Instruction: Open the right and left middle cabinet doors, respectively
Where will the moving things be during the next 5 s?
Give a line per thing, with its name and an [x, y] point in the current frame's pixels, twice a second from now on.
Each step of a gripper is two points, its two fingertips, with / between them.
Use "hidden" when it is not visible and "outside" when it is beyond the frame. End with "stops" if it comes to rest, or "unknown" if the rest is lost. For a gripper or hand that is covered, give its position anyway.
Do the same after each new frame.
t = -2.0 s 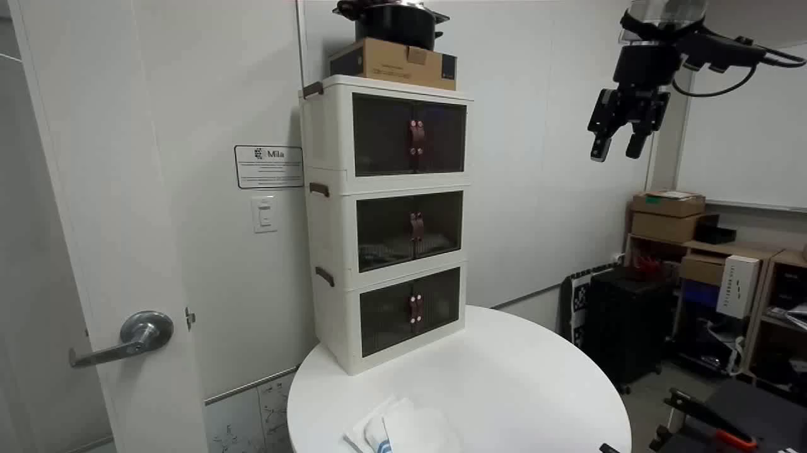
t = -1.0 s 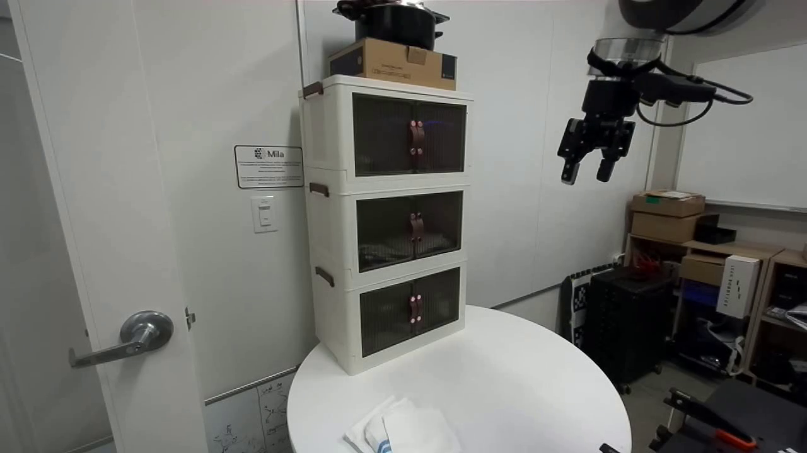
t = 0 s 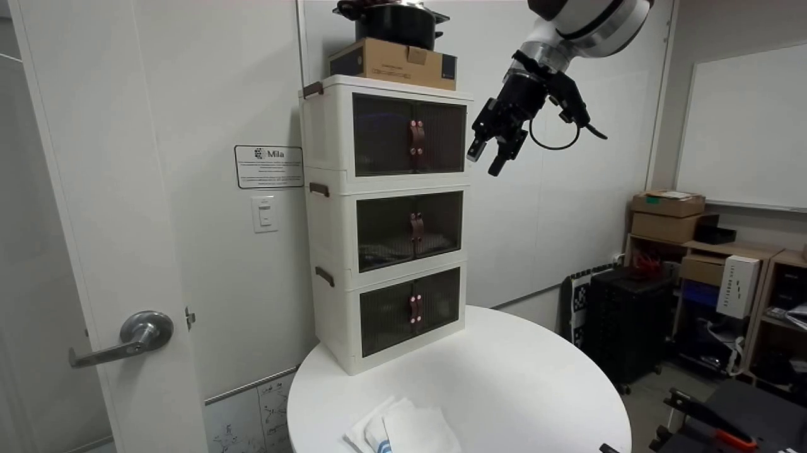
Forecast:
gripper: [492, 176]/[472, 163] [489, 178]/[469, 166] [486, 176]/[466, 164] [453, 174]/[433, 155] [449, 196]/[433, 186] [448, 204]/[432, 197] [443, 213]/[427, 207] [433, 211]/[419, 205] [431, 217]/[418, 211] [423, 222]/[412, 216] [422, 224]/[411, 218]

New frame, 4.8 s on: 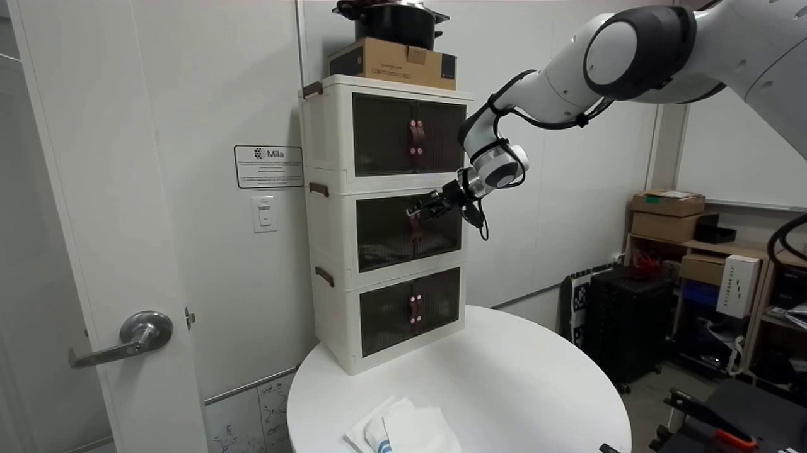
gripper: [420, 223]/[409, 217] [428, 224]/[418, 218] [420, 229]/[412, 224] [420, 230]/[417, 228] [423, 231]/[423, 231] [433, 233]/[433, 233] [443, 229]/[437, 225] [445, 206]/[431, 197] [458, 170]/[439, 162] [471, 184]/[446, 179] [449, 167]/[419, 159]

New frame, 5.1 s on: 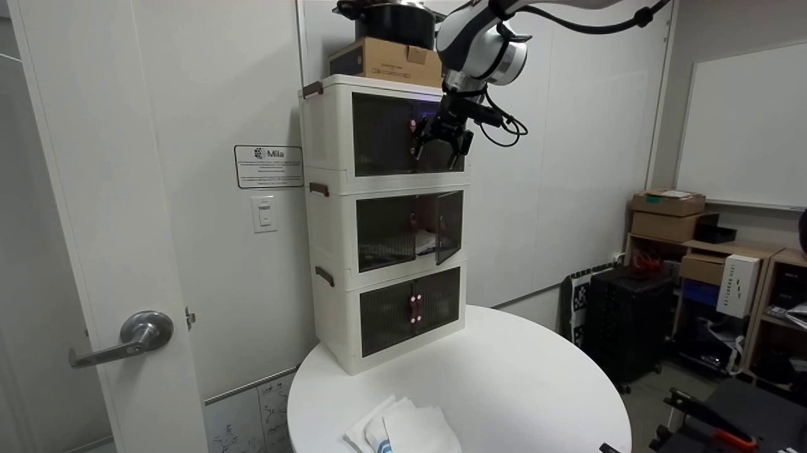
dark translucent cabinet door with brown handle: [449, 228] [449, 228] [449, 228] [454, 228] [459, 229] [468, 229] [479, 228] [484, 227] stops
gripper: [449, 169]/[420, 161] [455, 187]/[425, 187] [460, 195]/[430, 197] [468, 201]/[439, 203] [481, 201]/[451, 203] [500, 204]/[471, 207] [516, 199]/[488, 206] [523, 191]/[497, 199] [524, 192]/[501, 201] [515, 192]/[492, 200] [504, 166]/[481, 171]

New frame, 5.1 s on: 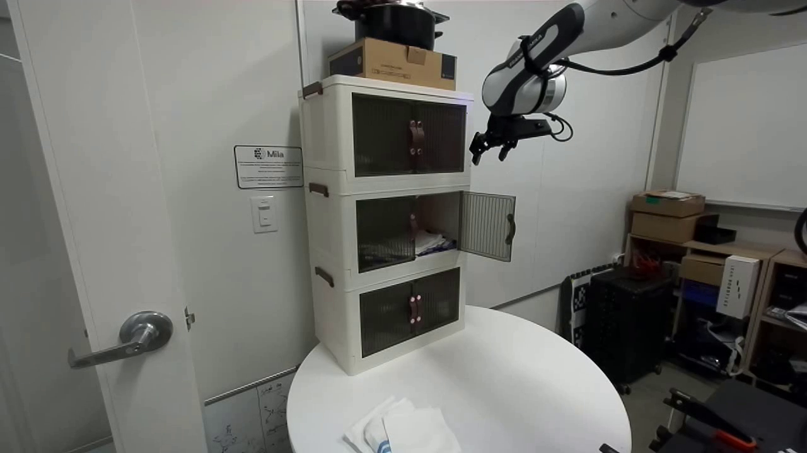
gripper: [500, 159]/[476, 164] [473, 160]/[450, 165] [471, 169]/[449, 183] [455, 188]/[431, 203] [441, 202]/[414, 216] [432, 210]/[404, 225] [434, 212]/[407, 227] [433, 213]/[407, 226] [441, 212]/[415, 226] stops

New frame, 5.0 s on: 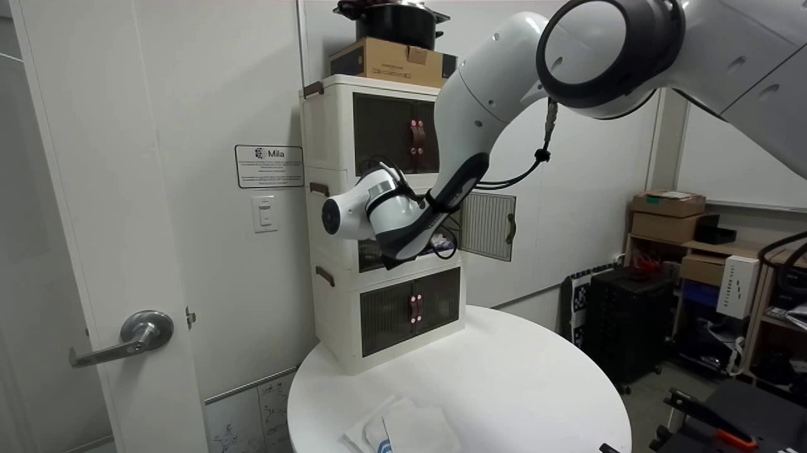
gripper: [442, 217]/[418, 229] [441, 220]/[417, 230] [434, 219]/[410, 228] [432, 221]/[409, 229] [431, 221]/[408, 228] [439, 221]/[416, 229] [440, 221]/[417, 229] [435, 223]/[417, 229] [426, 227]/[416, 230] [439, 225]/[415, 231] [426, 229]/[415, 231]

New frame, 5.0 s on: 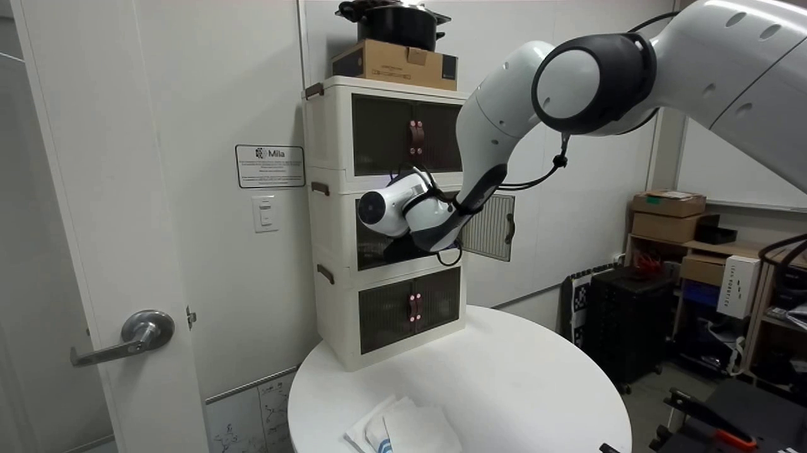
gripper: [426, 229]/[415, 231] [418, 230]/[415, 231] [419, 235]/[416, 236] [423, 249]/[420, 250] [440, 234]/[424, 241] [437, 221]/[410, 231] [436, 221]/[410, 231] [438, 226]/[413, 235] [436, 223]/[411, 231] [436, 222]/[411, 230] [428, 225]/[413, 229]

